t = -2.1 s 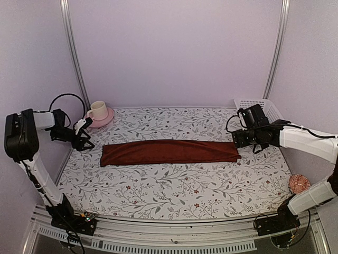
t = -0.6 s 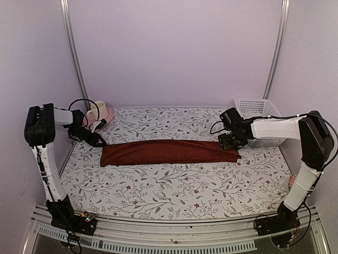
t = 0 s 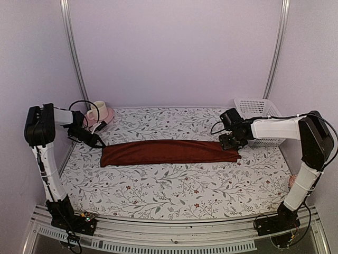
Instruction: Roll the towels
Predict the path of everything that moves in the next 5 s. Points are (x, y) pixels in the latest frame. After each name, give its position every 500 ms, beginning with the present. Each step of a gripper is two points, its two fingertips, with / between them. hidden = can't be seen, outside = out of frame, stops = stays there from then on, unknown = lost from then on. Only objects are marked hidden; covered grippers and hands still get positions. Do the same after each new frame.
dark red towel: (169, 152) (167, 151) (162, 149) (162, 149) stops
robot's left gripper: (104, 147)/(104, 147) (105, 142)/(105, 142) (96, 127)/(102, 132) (108, 128)/(112, 133) (116, 154)/(116, 155) (112, 152)/(112, 152) (110, 150)/(114, 157) (113, 134)/(118, 140) (124, 130)/(125, 131) (117, 134)/(118, 135) (114, 129)/(116, 131)
robot's right gripper: (223, 144)/(237, 141) (223, 144)/(237, 141) (221, 145)/(233, 143) (220, 150)/(229, 147) (222, 144)/(229, 142) (226, 142)/(233, 140) (222, 140)/(234, 136) (198, 133)/(208, 130) (178, 135)/(182, 134) (180, 141)/(184, 139) (180, 137)/(189, 135)

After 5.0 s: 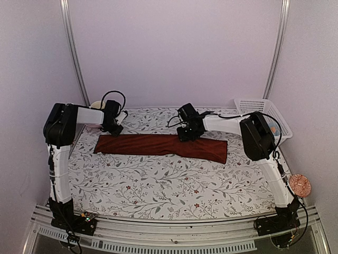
robot's left gripper: (114, 129)/(116, 131) (115, 126)/(119, 129) (133, 146)/(133, 146) (132, 149)/(132, 149) (126, 143)/(131, 150) (102, 128)/(110, 132) (102, 137)/(104, 138) (100, 135)/(101, 136) (96, 133)/(102, 137) (93, 128)/(100, 132) (93, 132)/(101, 136)
robot's right gripper: (180, 137)/(189, 135) (176, 138)/(186, 135) (166, 144)/(171, 142) (165, 153)/(169, 152) (183, 155)/(198, 152) (214, 154)/(230, 157) (214, 152)/(231, 156) (216, 154)/(233, 159) (216, 151)/(228, 155) (214, 151)/(216, 152) (232, 148)/(233, 148)

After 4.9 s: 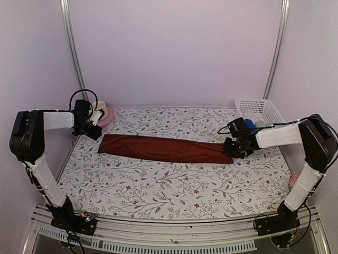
dark red towel: (165, 149) (170, 149) (168, 149) (160, 148) (158, 149) (157, 148) (156, 148) stops
robot's left gripper: (93, 131)/(100, 135) (95, 137)/(102, 141) (96, 138)/(103, 142) (95, 139)/(103, 142) (97, 141)/(104, 144) (103, 138)/(111, 143) stops
robot's right gripper: (227, 151)/(228, 151) (240, 126)/(241, 127) (179, 114)/(180, 114) (154, 126)/(155, 126) (145, 131)/(145, 132) (145, 131)/(145, 131) (139, 130)/(140, 130) (136, 133)/(136, 133) (131, 134)/(131, 134) (127, 135)/(132, 137) (130, 136)/(135, 138)

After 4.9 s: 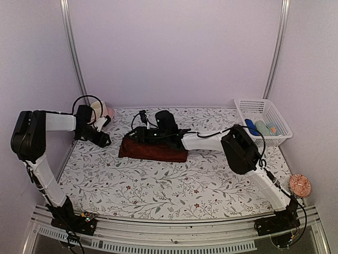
robot's left gripper: (101, 139)/(110, 143) (128, 128)/(130, 130) (133, 150)/(133, 150) (126, 152)/(127, 153) (121, 152)/(124, 155) (118, 153)/(119, 155) (111, 140)/(118, 146) (120, 131)/(122, 133) (123, 143)/(124, 144) (122, 142)/(123, 142) (118, 134)/(125, 138)
robot's right gripper: (126, 136)/(132, 138) (169, 122)/(173, 123) (173, 139)/(175, 140) (178, 140)/(181, 141) (179, 141)/(182, 141) (180, 140)/(182, 141) (178, 139)/(184, 140) (172, 136)/(175, 136) (174, 156)/(176, 156) (177, 159)/(178, 159) (170, 154)/(173, 154)

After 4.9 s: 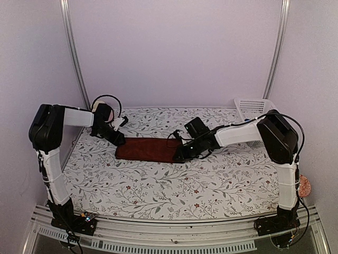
robot's left gripper: (118, 139)/(125, 143) (134, 130)/(140, 136) (139, 150)/(143, 156) (139, 155)/(142, 160) (137, 158)/(142, 166) (138, 137)/(144, 146) (144, 146)/(147, 148) (143, 145)/(147, 148) (140, 143)/(148, 150) (124, 133)/(131, 136) (120, 153)/(123, 155)
robot's right gripper: (173, 160)/(175, 160) (168, 128)/(169, 128) (172, 140)/(172, 140) (173, 141)/(173, 141) (174, 140)/(174, 140) (170, 141)/(171, 141) (161, 136)/(162, 137) (164, 141)/(164, 141) (168, 136)/(171, 137) (172, 123)/(173, 123) (176, 140)/(176, 140)

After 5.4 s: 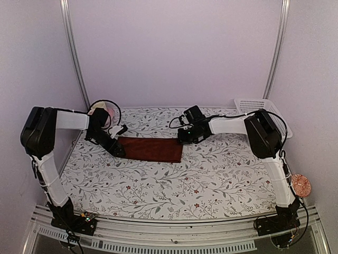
dark red towel: (149, 149) (169, 150) (169, 157) (169, 158) (169, 158) (169, 158) (173, 153) (175, 149) stops
robot's left gripper: (114, 147)/(124, 155) (107, 126)/(116, 133) (92, 132)/(101, 137) (92, 136)/(100, 143) (91, 135)/(100, 142) (92, 135)/(100, 142) (92, 132)/(101, 140) (124, 129)/(129, 146) (162, 156)/(159, 176) (167, 166)/(166, 175) (167, 172)/(167, 172)
robot's right gripper: (179, 141)/(179, 141) (200, 151)/(200, 152) (190, 173)/(195, 171) (168, 117)/(175, 115) (169, 128)/(173, 126) (166, 134)/(168, 133) (174, 132)/(176, 132) (181, 128)/(192, 124) (199, 123)/(217, 116) (211, 132)/(229, 125) (203, 149)/(217, 137)

